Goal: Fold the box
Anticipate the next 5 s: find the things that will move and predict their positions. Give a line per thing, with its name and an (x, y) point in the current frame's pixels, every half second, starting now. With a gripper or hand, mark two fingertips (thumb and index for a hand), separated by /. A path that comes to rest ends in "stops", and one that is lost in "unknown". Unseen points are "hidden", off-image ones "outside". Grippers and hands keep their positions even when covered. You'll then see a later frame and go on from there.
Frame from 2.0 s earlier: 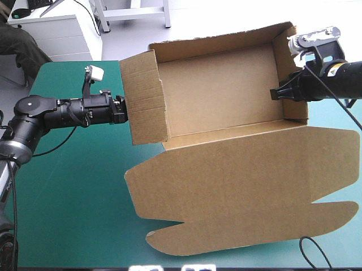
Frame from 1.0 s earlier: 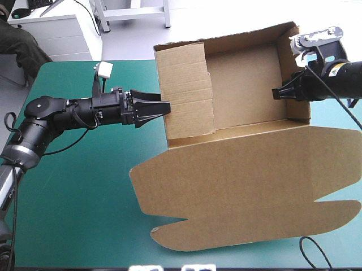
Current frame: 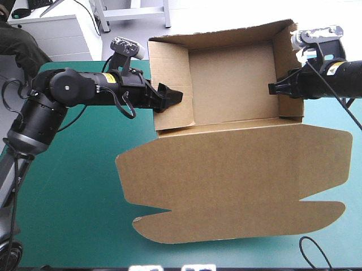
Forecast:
brown cardboard box: (231, 141) (227, 136) (213, 148) (205, 160) (202, 172) (198, 183) (198, 186) (199, 184) stops
left gripper: (182, 94)/(181, 99) (169, 87)/(167, 90) (159, 95)/(156, 97) (155, 107)/(151, 106) (156, 119)/(152, 118) (157, 131)/(152, 130) (166, 139)/(145, 131) (166, 138)/(138, 125) (151, 114)/(125, 104) (129, 125)/(99, 114) (106, 165)/(68, 151)
right gripper: (277, 80)/(281, 79) (275, 79)/(279, 78) (259, 89)/(263, 88) (249, 103)/(254, 102) (244, 120)/(249, 118) (239, 136)/(245, 135) (228, 139)/(251, 133) (222, 136)/(253, 128) (224, 125)/(256, 117) (226, 119)/(258, 111) (228, 120)/(259, 111)
human hand: outside (5, 7)/(7, 3) outside outside outside outside outside outside (15, 5)/(20, 1) (18, 5)/(22, 3) (22, 6)/(26, 7)

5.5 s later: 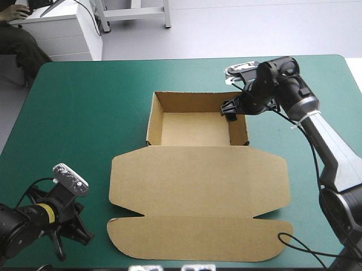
brown cardboard box: (199, 182) (199, 182) (201, 184) (223, 180) (262, 153) (296, 147) (303, 146) stops
left gripper: (83, 208)/(36, 190) (80, 216)/(33, 198) (80, 216)/(33, 198) (80, 216)/(33, 198) (80, 216)/(33, 198) (80, 216)/(33, 198) (82, 213)/(33, 195) (82, 211)/(34, 194) (83, 208)/(34, 192) (84, 204)/(32, 191) (77, 206)/(19, 201)
right gripper: (230, 120)/(261, 112) (229, 133)/(253, 125) (239, 132)/(244, 130) (253, 121)/(258, 119) (304, 104)/(309, 102) (348, 106)/(353, 105) (348, 101)/(361, 103) (345, 80)/(361, 83) (324, 75)/(354, 77) (282, 121)/(321, 111) (290, 178)/(337, 165)

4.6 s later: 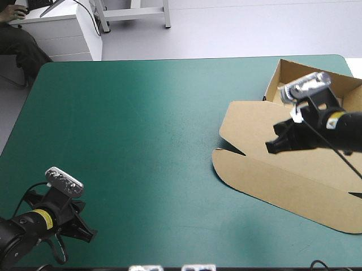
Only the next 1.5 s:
left gripper: (84, 204)/(32, 191) (76, 206)/(17, 203) (80, 210)/(22, 207) (86, 213)/(31, 209)
right gripper: (276, 128)/(316, 116) (293, 186)/(341, 173) (295, 207)/(347, 198) (293, 220)/(350, 217)

